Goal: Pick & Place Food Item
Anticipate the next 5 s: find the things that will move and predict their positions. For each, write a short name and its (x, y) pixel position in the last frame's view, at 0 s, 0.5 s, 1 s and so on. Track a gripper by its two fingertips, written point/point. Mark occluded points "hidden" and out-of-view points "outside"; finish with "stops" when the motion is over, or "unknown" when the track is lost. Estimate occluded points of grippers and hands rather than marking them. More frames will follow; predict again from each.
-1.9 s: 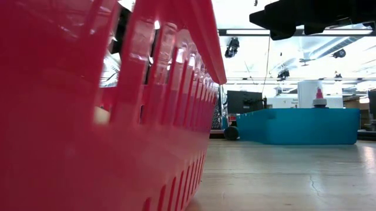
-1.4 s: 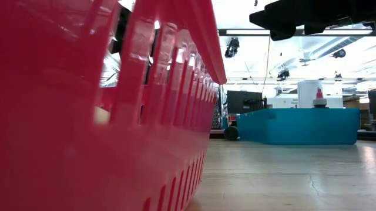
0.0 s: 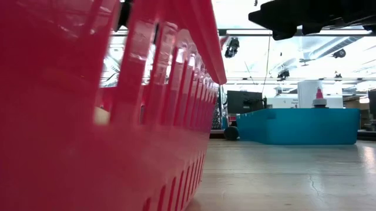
red-capped food coloring bottle: (209, 56) (209, 34) (214, 26) (219, 32) (221, 37) (221, 43) stops
robot's left gripper: (204, 47)/(203, 47) (203, 8)/(202, 7) (207, 14)/(207, 12) (216, 18)/(216, 17) (218, 29)/(218, 28) (218, 32)/(218, 31) (218, 34)/(218, 33) (218, 34)/(218, 33) (218, 34)/(218, 33) (218, 33)/(218, 33) (218, 33)/(217, 25)
robot's right gripper: (261, 9)/(250, 17) outside/(261, 8) (239, 6)/(236, 14) (230, 7)/(228, 15) (224, 15)/(222, 22) (231, 22)/(228, 28) (225, 30)/(221, 35) (229, 32)/(227, 35) stops

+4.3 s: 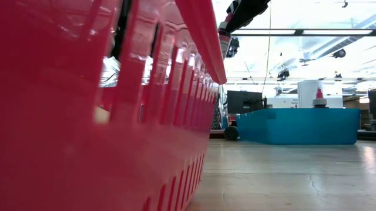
red-capped food coloring bottle: (222, 46) (222, 45) (219, 79) (214, 132) (213, 135) (213, 135) (212, 135) (214, 135) (216, 135) (215, 134) hidden
robot's left gripper: (218, 34)/(218, 33) (218, 33)/(218, 31) (213, 31)/(207, 18) (205, 40)/(199, 26) (188, 80)/(187, 72) (176, 62)/(174, 57) (149, 48)/(148, 40) (145, 45)/(144, 37) stops
robot's right gripper: (227, 31)/(225, 34) (226, 31)/(224, 33) (233, 43)/(232, 44) (239, 51)/(239, 51) (231, 77)/(230, 77) (225, 87)/(216, 87) (209, 112)/(196, 108) (213, 133)/(198, 128) (210, 136)/(198, 133) (203, 134)/(200, 133) (195, 89)/(193, 89)

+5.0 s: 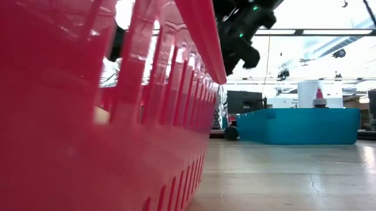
red-capped food coloring bottle: hidden (235, 63) (263, 84) (266, 88) (270, 91) (271, 94) (270, 94) (269, 92) (269, 90) (267, 88) (267, 87)
robot's left gripper: (145, 45)/(144, 36) (146, 41)/(145, 32) (156, 30)/(154, 17) (218, 42)/(220, 30) (251, 59)/(256, 54) (251, 66)/(257, 61) (244, 62)/(250, 59) (252, 67)/(257, 62) (257, 64)/(263, 59) (260, 68)/(266, 64) (262, 66)/(269, 62)
robot's right gripper: (195, 89)/(193, 89) (232, 60)/(232, 61) (259, 82)/(259, 82) (261, 85)/(262, 86) (265, 89)/(266, 90) (266, 90)/(266, 90) (266, 91)/(266, 91) (265, 88)/(265, 88) (265, 88)/(265, 88) (264, 85)/(264, 85) (263, 84)/(263, 84)

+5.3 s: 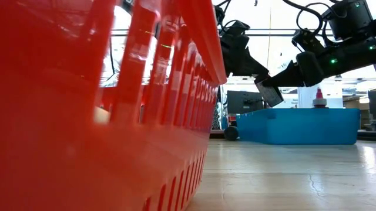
red-capped food coloring bottle: (267, 87) (267, 87) (264, 91) (261, 94) (261, 97) (267, 106) (267, 112) (268, 117) stops
robot's left gripper: (263, 65)/(267, 64) (263, 66)/(266, 64) (263, 66)/(266, 65) (262, 71)/(263, 70) (261, 72)/(262, 71) (271, 82)/(272, 81) (278, 97)/(279, 97) (278, 99)/(279, 100) (278, 99)/(279, 99) (278, 100)/(281, 100) (281, 80)/(284, 79)
robot's right gripper: (263, 84)/(263, 84) (263, 84)/(263, 84) (263, 84)/(263, 84) (259, 80)/(262, 81) (290, 61)/(291, 61) (308, 41)/(308, 43) (311, 39)/(310, 41) stops

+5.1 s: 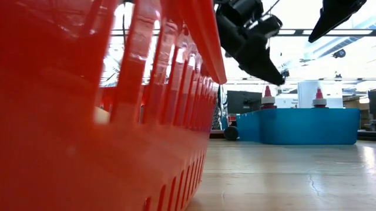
blue plastic bin: (298, 126) (298, 126) (298, 126) (298, 126) (298, 126) (298, 126) (298, 126) (298, 126) (302, 126) (307, 126) (311, 126)
red-capped food coloring bottle: (320, 118) (320, 118) (320, 118) (320, 118) (320, 118) (320, 118) (320, 118) (320, 118) (324, 118) (329, 117) (333, 117)
robot's left gripper: (279, 73)/(282, 71) (234, 24)/(232, 19) (197, 24)/(198, 18) (208, 66)/(214, 53) (222, 95)/(233, 87) (223, 108)/(237, 102) (223, 109)/(237, 102) (228, 123)/(242, 117) (230, 116)/(244, 112) (229, 127)/(244, 124) (233, 126)/(237, 125)
robot's right gripper: (311, 40)/(310, 42) (310, 46)/(309, 47) (291, 43)/(287, 45) (286, 43)/(283, 44) (290, 45)/(287, 47) (294, 46)/(291, 48) (294, 45)/(291, 47) (294, 45)/(291, 47) (294, 45)/(291, 47) (292, 44)/(289, 46) (290, 42)/(287, 44)

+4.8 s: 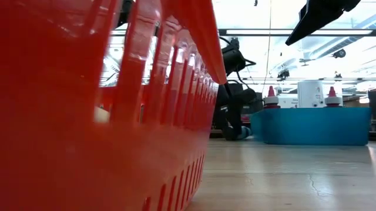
black food coloring bottle: (238, 133) (236, 131) (238, 121) (243, 101) (250, 70) (219, 30) (230, 36) (240, 43) (246, 47) stops
robot's left gripper: (231, 126)/(240, 125) (231, 125)/(234, 125) (232, 114)/(236, 114) (237, 94)/(240, 94) (247, 64)/(250, 63) (217, 28)/(218, 25) (223, 26)/(223, 24) (244, 41)/(244, 38) (247, 45)/(248, 43) stops
robot's right gripper: (290, 42)/(287, 44) (290, 42)/(287, 44) (290, 42)/(287, 44) (290, 42)/(287, 44) (287, 27)/(283, 28) outside outside outside/(255, 4) (262, 14)/(253, 26) (258, 24)/(250, 35) (256, 26)/(249, 36)

